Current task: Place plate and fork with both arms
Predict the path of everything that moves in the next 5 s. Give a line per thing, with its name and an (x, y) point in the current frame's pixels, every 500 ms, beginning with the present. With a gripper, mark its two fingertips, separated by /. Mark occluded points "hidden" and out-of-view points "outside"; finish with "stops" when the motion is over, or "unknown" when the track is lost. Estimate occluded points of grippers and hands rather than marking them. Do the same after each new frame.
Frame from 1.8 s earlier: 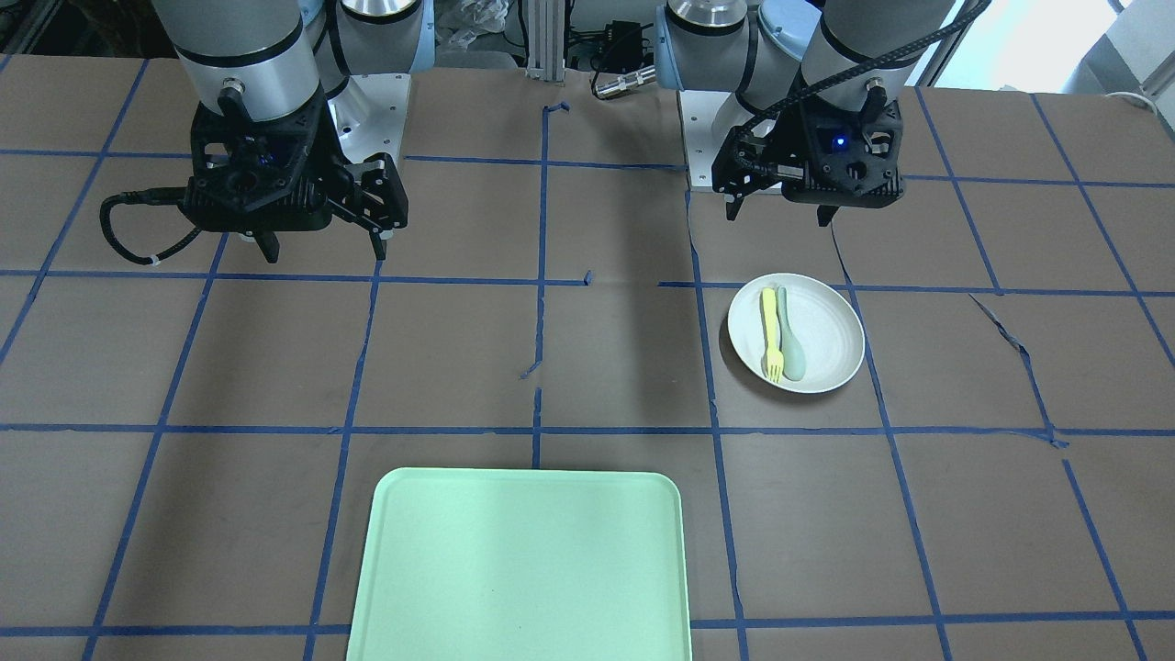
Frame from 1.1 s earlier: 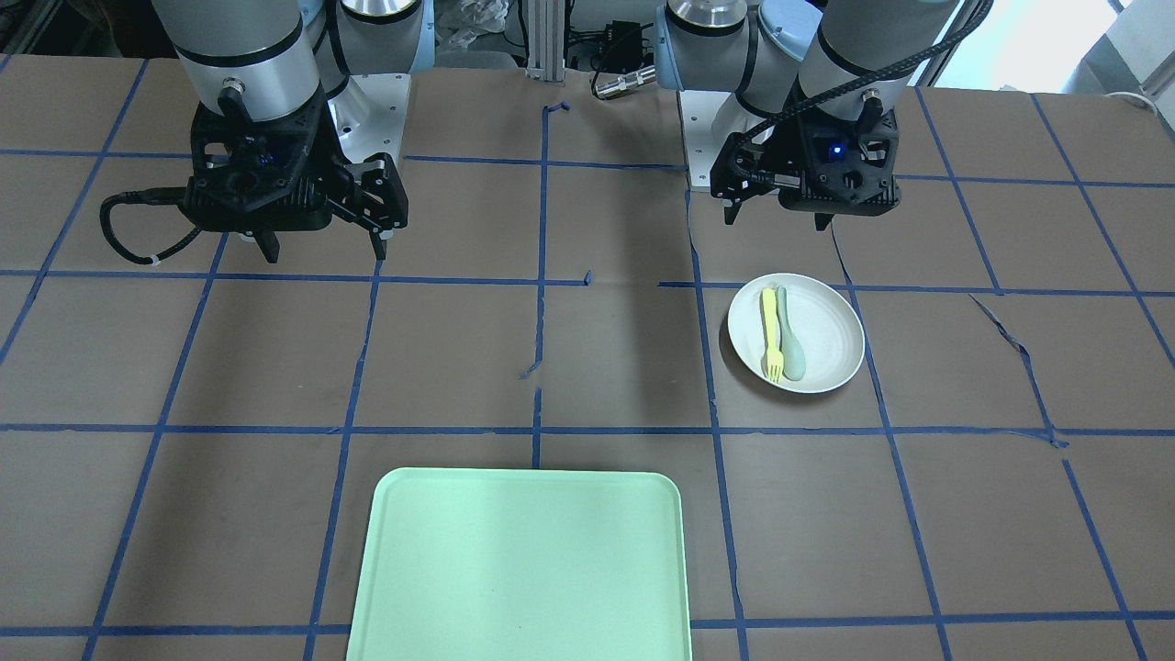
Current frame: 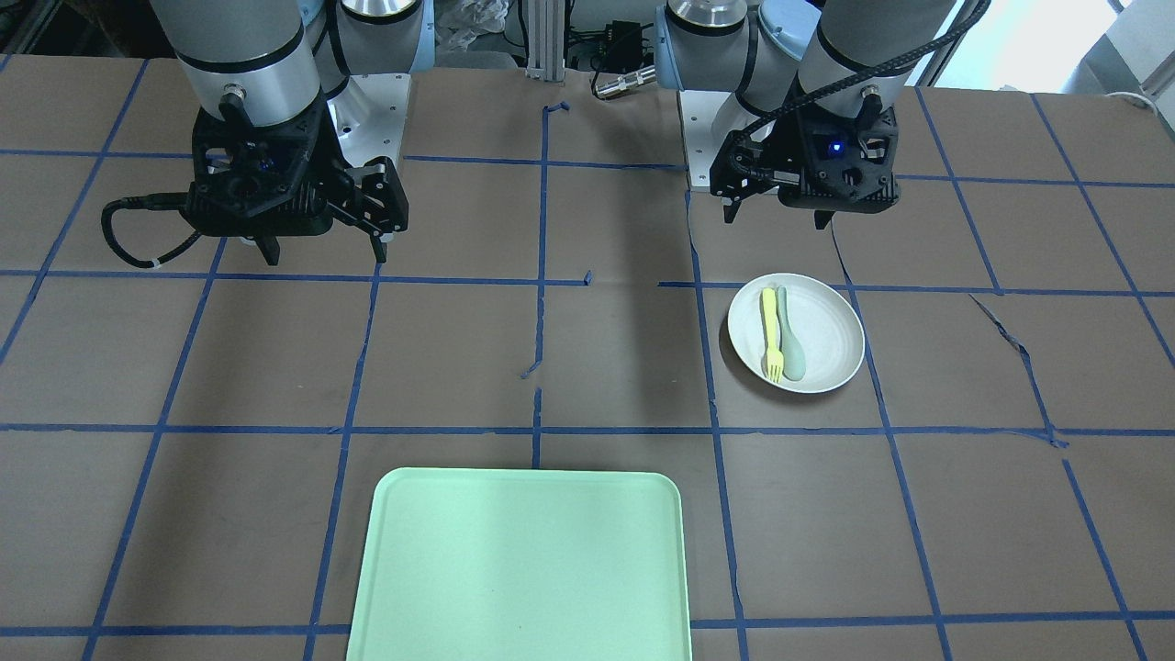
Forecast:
white round plate: (795, 332) (795, 332) (795, 332) (795, 332) (795, 332) (795, 332) (795, 332) (794, 334) (798, 341) (809, 356) (768, 399)
yellow plastic fork: (771, 334) (771, 334) (771, 334) (771, 334) (771, 334) (771, 334) (771, 334) (770, 335) (774, 344) (783, 361) (742, 404)
pale green spoon: (789, 336) (789, 336) (789, 336) (789, 336) (789, 336) (789, 336) (789, 336) (788, 337) (793, 345) (805, 360) (765, 401)
robot's left gripper: (812, 225)/(730, 220) (817, 223)/(733, 219) (839, 240)/(758, 238) (905, 267)/(835, 271) (937, 313)/(873, 313) (905, 334)/(851, 329) (876, 341)/(830, 336) (857, 342)/(829, 339) (847, 341)/(839, 340) (865, 347)/(861, 347) (886, 368)/(883, 367)

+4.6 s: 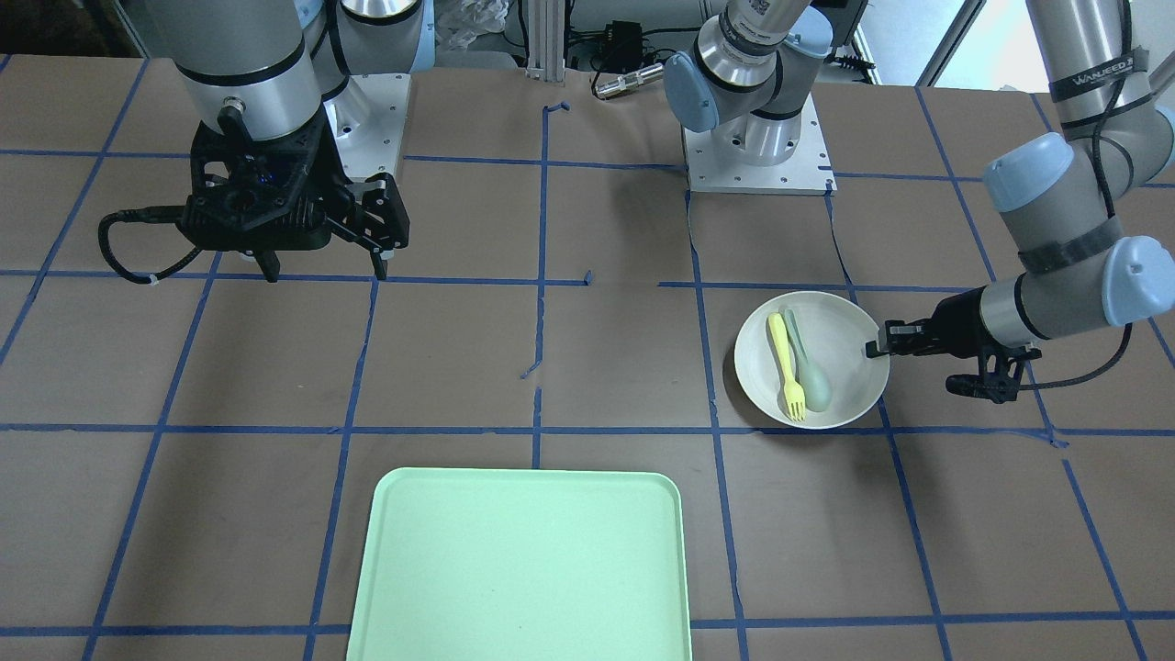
white round plate: (811, 360) (755, 412) (698, 464) (642, 515) (578, 547) (539, 564) (524, 568) stops
yellow plastic fork: (786, 365) (728, 416) (670, 467) (612, 517) (550, 549) (512, 566) (498, 570) stops
pale green spoon: (808, 364) (751, 412) (695, 461) (638, 510) (574, 542) (536, 558) (522, 561) stops
robot's left gripper: (869, 351)/(866, 351) (894, 379)/(891, 379) (858, 454)/(854, 453) (731, 511)/(727, 510) (648, 552)/(644, 551) (612, 562)/(608, 561) (601, 562)/(595, 562) (645, 559)/(590, 554) (778, 485)/(700, 482) (874, 316)/(783, 316) (877, 256)/(787, 258)
robot's right gripper: (381, 275)/(282, 277) (381, 275)/(282, 276) (381, 275)/(282, 277) (381, 275)/(282, 277) (381, 275)/(282, 277) (382, 275)/(283, 277) (381, 275)/(283, 277) (380, 275)/(282, 276) (380, 278)/(281, 280) (391, 351)/(297, 355) (416, 472)/(330, 477)

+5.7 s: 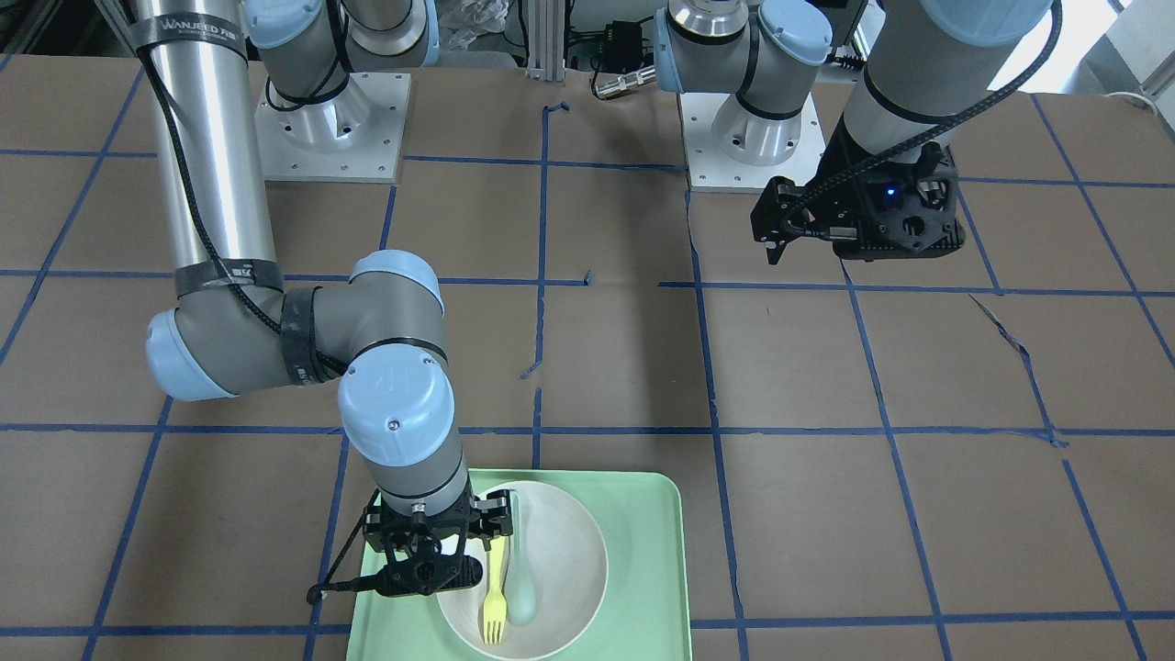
yellow plastic fork: (496, 571) (496, 571) (496, 571) (496, 571) (496, 571) (496, 571) (494, 571) (491, 571) (489, 571) (479, 577) (437, 585)
robot's left gripper: (859, 256)/(772, 259) (858, 262)/(772, 266) (857, 266)/(771, 269) (854, 271)/(769, 274) (852, 278)/(767, 280) (852, 279)/(767, 282) (851, 280)/(766, 282) (850, 280)/(766, 282) (846, 280)/(763, 282) stops
robot's right gripper: (486, 540)/(414, 549) (501, 550)/(451, 557) (507, 549)/(464, 554) (506, 549)/(464, 552) (503, 549)/(464, 552) (505, 548)/(465, 551) (508, 547)/(468, 550) (509, 547)/(474, 549) (504, 547)/(480, 548) (498, 546)/(482, 546) (444, 560)/(427, 559)

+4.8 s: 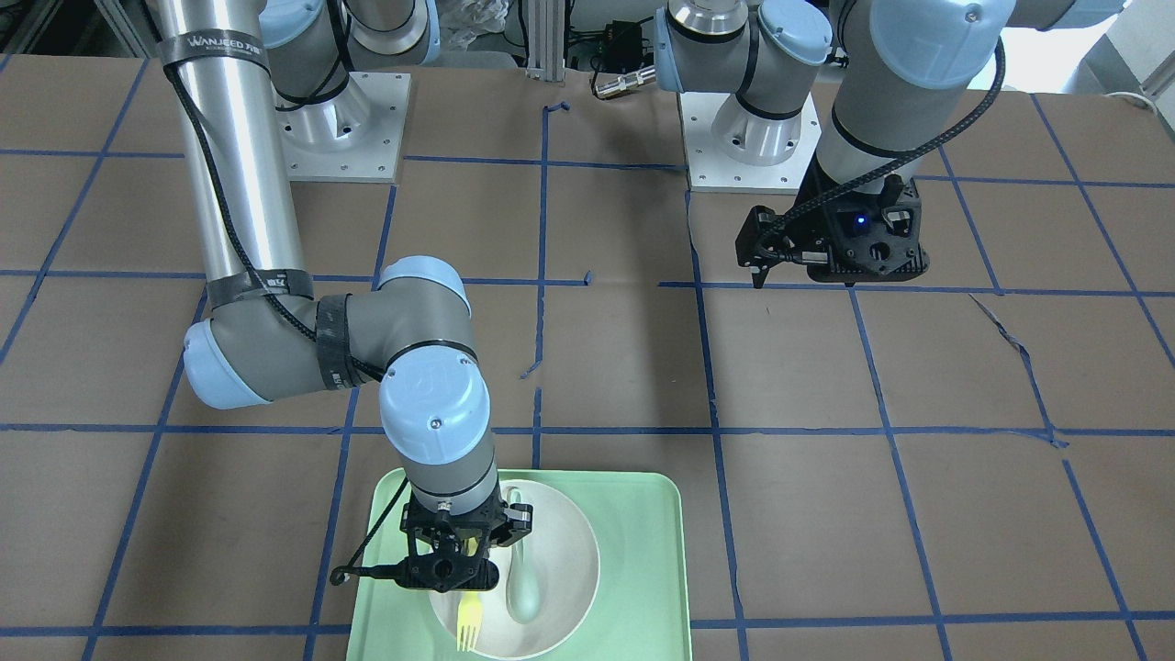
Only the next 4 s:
yellow plastic fork: (474, 580) (397, 590) (394, 581) (399, 574) (405, 567) stops
robot's right gripper: (484, 549)/(467, 549) (410, 561)/(393, 559) (420, 542)/(405, 540) (423, 541)/(408, 539) (430, 537)/(375, 530) (399, 483)/(323, 474) (377, 372)/(282, 361) (379, 291)/(284, 286) (368, 270)/(270, 266)

